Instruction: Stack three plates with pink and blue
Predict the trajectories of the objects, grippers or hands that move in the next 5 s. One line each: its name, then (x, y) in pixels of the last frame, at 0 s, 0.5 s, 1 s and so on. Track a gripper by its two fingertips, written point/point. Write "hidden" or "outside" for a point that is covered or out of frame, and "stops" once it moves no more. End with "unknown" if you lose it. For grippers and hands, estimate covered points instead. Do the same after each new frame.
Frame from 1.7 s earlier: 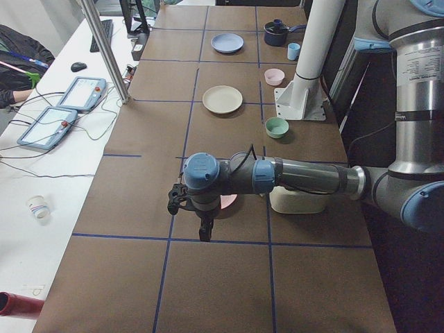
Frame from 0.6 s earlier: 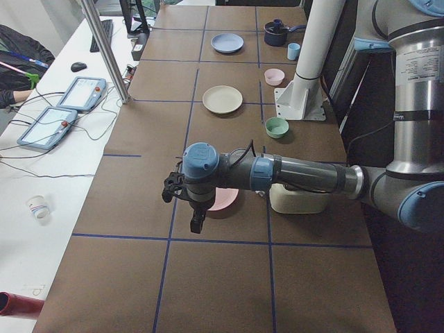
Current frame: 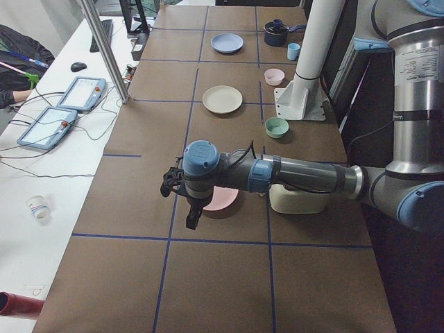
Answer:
pink plate: (213, 188) (213, 188) (213, 188) (213, 186) (213, 182) (214, 148) (215, 113) (217, 98) (220, 98) stops
robot's left gripper: (197, 221)/(205, 198) (200, 222)/(204, 200) (207, 220)/(208, 201) (211, 216)/(212, 201) (214, 206)/(214, 205) (213, 175)/(213, 174) (206, 131)/(206, 131) (223, 107)/(223, 107) (226, 108)/(226, 108) (227, 108)/(227, 108) (225, 110)/(225, 103)

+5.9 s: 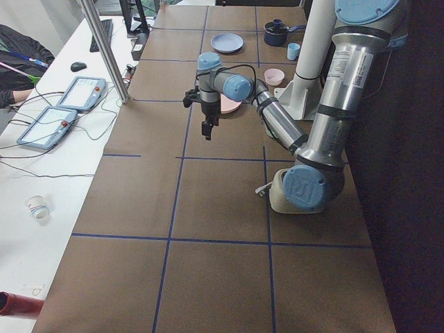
blue plate: (227, 42) (227, 42) (227, 42) (227, 42) (227, 42) (227, 42) (227, 43) (227, 43) (226, 46) (224, 59) (221, 72)
robot's left gripper: (209, 138)/(217, 125) (207, 189)/(217, 170) (222, 247)/(228, 222) (227, 255)/(230, 229) (226, 255)/(230, 228) (226, 254)/(230, 227) (225, 252)/(230, 226) stops
robot's right gripper: (224, 9)/(222, 5) (224, 9)/(222, 4) (224, 10)/(222, 5) (222, 19)/(221, 14) (222, 34)/(222, 30) (226, 39)/(226, 35) (228, 40)/(228, 36) (228, 39)/(228, 39) (227, 38)/(227, 38) (216, 41)/(216, 41) (217, 60)/(217, 60)

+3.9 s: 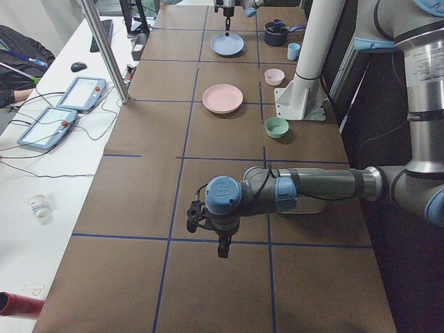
blue plate: (227, 44) (224, 57) (222, 70) (220, 81) (221, 88) (223, 96) stops
robot's left gripper: (226, 250)/(230, 223) (226, 250)/(230, 224) (226, 250)/(229, 223) (226, 251)/(229, 224) (226, 251)/(229, 225) (226, 251)/(229, 224) (226, 251)/(229, 224) (225, 251)/(227, 224) (223, 251)/(225, 224) (219, 248)/(222, 222) (216, 251)/(220, 225)
robot's right gripper: (227, 39)/(227, 38) (217, 38)/(217, 38) (216, 57)/(216, 57) (226, 75)/(226, 75) (227, 84)/(227, 84) (226, 85)/(227, 85) (220, 76)/(221, 72) (208, 53)/(207, 45) (212, 21)/(208, 14) (230, 6)/(227, 0) (233, 6)/(230, 0)

